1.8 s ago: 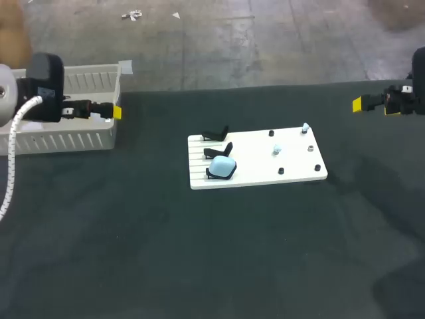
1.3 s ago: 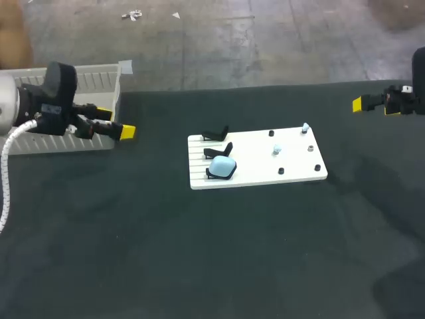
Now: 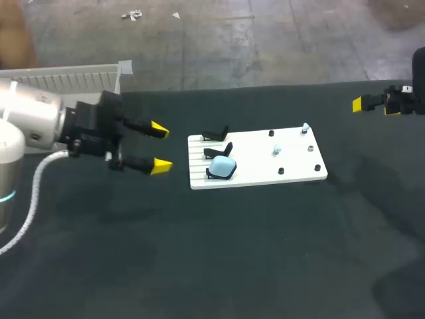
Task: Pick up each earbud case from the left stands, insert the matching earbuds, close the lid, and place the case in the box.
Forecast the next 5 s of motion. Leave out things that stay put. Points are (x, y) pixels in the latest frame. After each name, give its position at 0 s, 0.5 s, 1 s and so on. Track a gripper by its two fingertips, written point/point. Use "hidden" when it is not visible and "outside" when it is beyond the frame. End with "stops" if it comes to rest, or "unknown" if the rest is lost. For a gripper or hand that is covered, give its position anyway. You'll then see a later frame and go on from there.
light blue earbud case: (222, 166) (222, 166) (222, 166) (222, 166) (222, 166) (222, 166) (222, 166) (222, 166) (222, 166) (222, 162) (220, 153)
robot's left gripper: (166, 135)/(168, 164) (195, 144)/(198, 174) (203, 145)/(207, 174) (205, 150)/(210, 177) (213, 155)/(217, 178) (219, 161)/(221, 175) (222, 163)/(224, 177) (223, 163)/(225, 178) (224, 165)/(225, 177) (224, 167)/(224, 174) (222, 158)/(222, 165)

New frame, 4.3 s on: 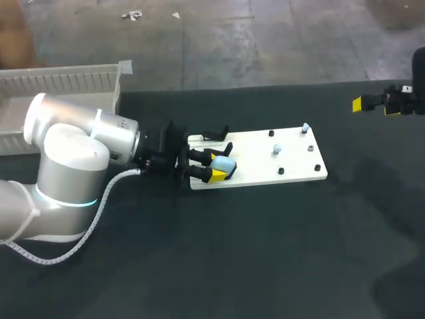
light blue earbud case: (222, 166) (221, 157) (222, 146) (239, 129) (260, 121) (265, 122) (259, 118) (248, 114) (237, 110) stops
robot's left gripper: (224, 166)/(225, 175) (224, 165)/(224, 172) (223, 148)/(223, 155) (240, 129)/(241, 137) (264, 121)/(265, 129) (270, 124)/(270, 133) (260, 121)/(261, 129) (243, 115)/(244, 123) stops
robot's right gripper: (356, 108)/(386, 111) (356, 108)/(386, 111) (351, 112)/(381, 113) (312, 122)/(341, 117) (284, 131)/(312, 125) (277, 126)/(303, 120) (290, 116)/(317, 109) (303, 118)/(335, 108) (303, 125)/(336, 113) (304, 128)/(338, 115) (297, 134)/(328, 118)

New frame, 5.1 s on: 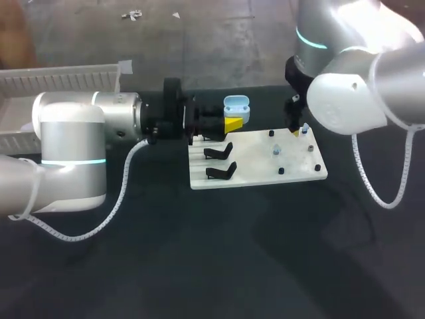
light blue earbud: (305, 128) (305, 128) hidden hidden hidden hidden hidden (305, 128) (306, 125) (303, 113) (298, 110)
robot's right gripper: (298, 134)/(327, 119) (297, 135)/(320, 123) (299, 134)/(315, 126) (301, 134)/(316, 127) (301, 133)/(315, 127) (302, 133)/(314, 127) (302, 132)/(315, 127) (304, 132)/(312, 129) (305, 129)/(311, 127) (301, 116)/(307, 113) (294, 114)/(301, 112)

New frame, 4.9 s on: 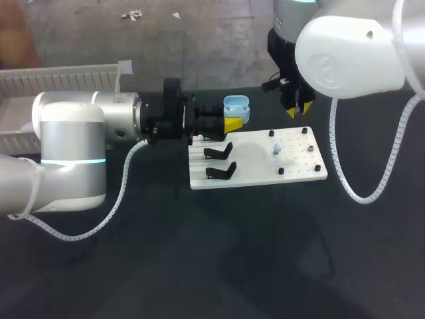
light blue earbud: (298, 110) (297, 113) (292, 115) (285, 113) (284, 114) (272, 104) (256, 98) (248, 98) (243, 100) stops
robot's right gripper: (294, 113)/(301, 111) (293, 120)/(300, 117) (293, 119)/(301, 117) (280, 114)/(288, 115) (282, 116)/(289, 120) (269, 106)/(277, 110) (253, 99)/(261, 102) (246, 101)/(254, 103) (241, 102)/(249, 103) stops

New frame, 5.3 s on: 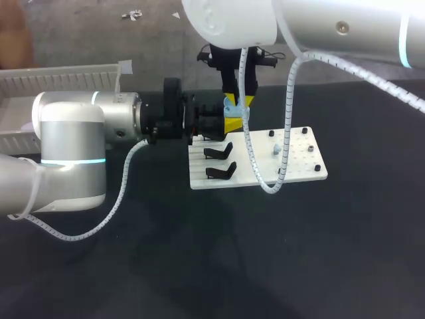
light blue earbud case: (236, 110) (236, 110) (236, 110) (236, 110) (236, 110) (236, 110) (236, 110) (236, 110) (236, 110) (232, 108) (228, 105)
light blue earbud: (240, 102) (240, 103) (240, 104) (240, 107) (239, 109) (241, 110) (241, 110) (241, 110) (241, 110) (237, 108) (233, 105)
robot's right gripper: (240, 104)/(248, 105) (240, 105)/(248, 106) (240, 106)/(248, 107) (239, 108)/(247, 109) (238, 110)/(248, 111) (231, 98)/(253, 102) (241, 107)/(285, 119) (251, 115)/(298, 126) (258, 115)/(304, 127) (269, 129)/(312, 139) (270, 142)/(309, 152)

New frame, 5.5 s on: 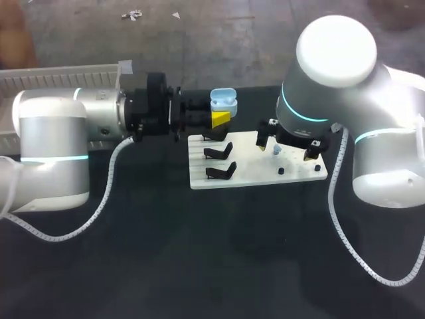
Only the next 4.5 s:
light blue earbud: (277, 149) (277, 149) (277, 149) (277, 149) (277, 149) (277, 149) (277, 146) (282, 145) (290, 144) (278, 123)
robot's right gripper: (267, 149)/(305, 158) (269, 151)/(300, 158) (271, 149)/(292, 155) (273, 149)/(289, 154) (273, 150)/(284, 153) (275, 151)/(281, 153) (274, 148)/(281, 150) (279, 147)/(286, 149) (286, 147)/(294, 148) (274, 127)/(283, 127)

